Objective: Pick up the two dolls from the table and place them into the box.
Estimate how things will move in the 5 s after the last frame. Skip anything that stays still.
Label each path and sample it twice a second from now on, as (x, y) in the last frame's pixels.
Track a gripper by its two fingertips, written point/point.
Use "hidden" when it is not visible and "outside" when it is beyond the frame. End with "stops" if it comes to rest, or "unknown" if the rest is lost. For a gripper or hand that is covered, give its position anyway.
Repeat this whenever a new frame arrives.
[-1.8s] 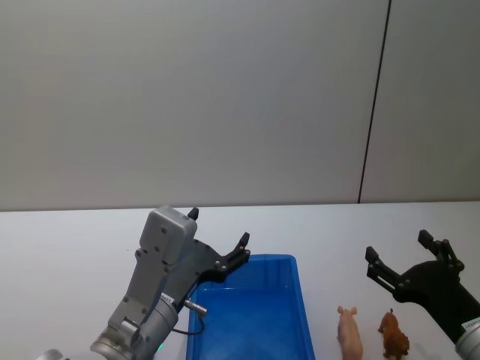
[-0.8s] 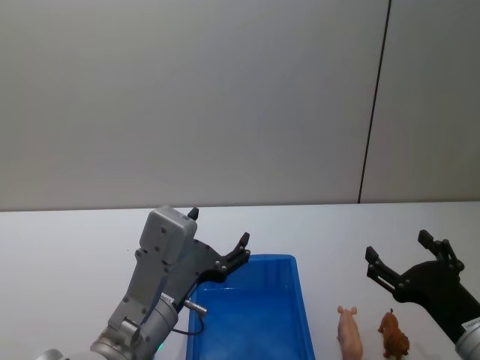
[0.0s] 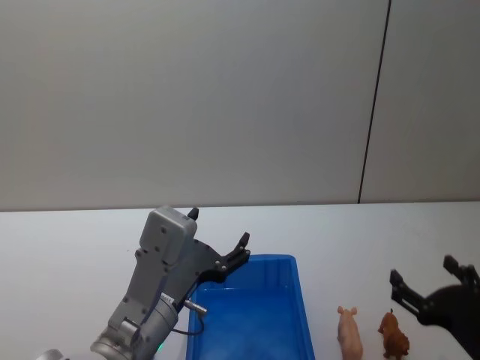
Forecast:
brown toy animal: (395, 337) (395, 337) (395, 337) (395, 337) (395, 337) (397, 329) (387, 288) (339, 271) (289, 302) (264, 354) (259, 358)
robot's right gripper: (394, 277)/(445, 263) (389, 320)/(438, 306) (379, 341)/(425, 328) (377, 345)/(423, 333) (379, 343)/(413, 335) (386, 333)/(406, 329) (377, 296)/(398, 290) (334, 277)/(353, 268) (266, 287)/(286, 274) (236, 304)/(274, 278) (274, 306)/(316, 283)

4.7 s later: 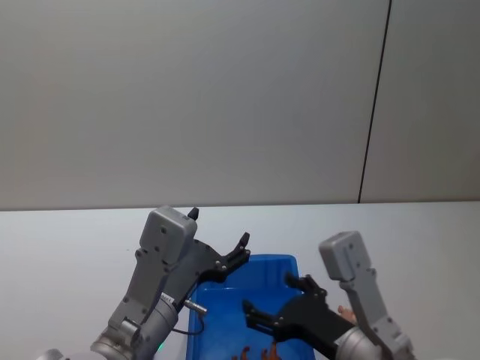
pink toy pig: (349, 335) (349, 335) (349, 335) (349, 335) (349, 335) (349, 335) (349, 321) (341, 292) (302, 296) (269, 314) (252, 323)
robot's right gripper: (245, 305)/(286, 279) (294, 312)/(337, 291) (327, 328)/(372, 312) (337, 337)/(381, 324) (330, 340)/(373, 328) (328, 343)/(360, 335) (341, 332)/(357, 329) (339, 296)/(355, 292) (301, 281)/(317, 275) (255, 294)/(287, 278) (277, 299)/(319, 278)

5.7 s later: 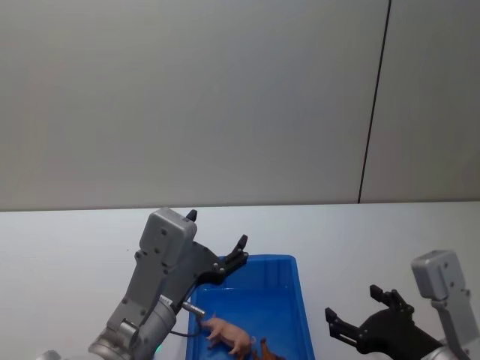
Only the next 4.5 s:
blue toy figure: hidden hidden (139, 348) (139, 348) (139, 348) (139, 348) (139, 346) (141, 322) (177, 310) (233, 316)
robot's left gripper: (193, 211)/(241, 235) (163, 230)/(211, 253) (131, 263)/(179, 283) (119, 291)/(165, 309) (117, 314)/(161, 330) (115, 332)/(157, 348) (125, 343)/(150, 352) (128, 322)/(148, 330) (163, 277)/(179, 285) (214, 266)/(241, 284)
robot's right gripper: (329, 314)/(371, 292) (338, 317)/(380, 294) (341, 318)/(383, 295) stops

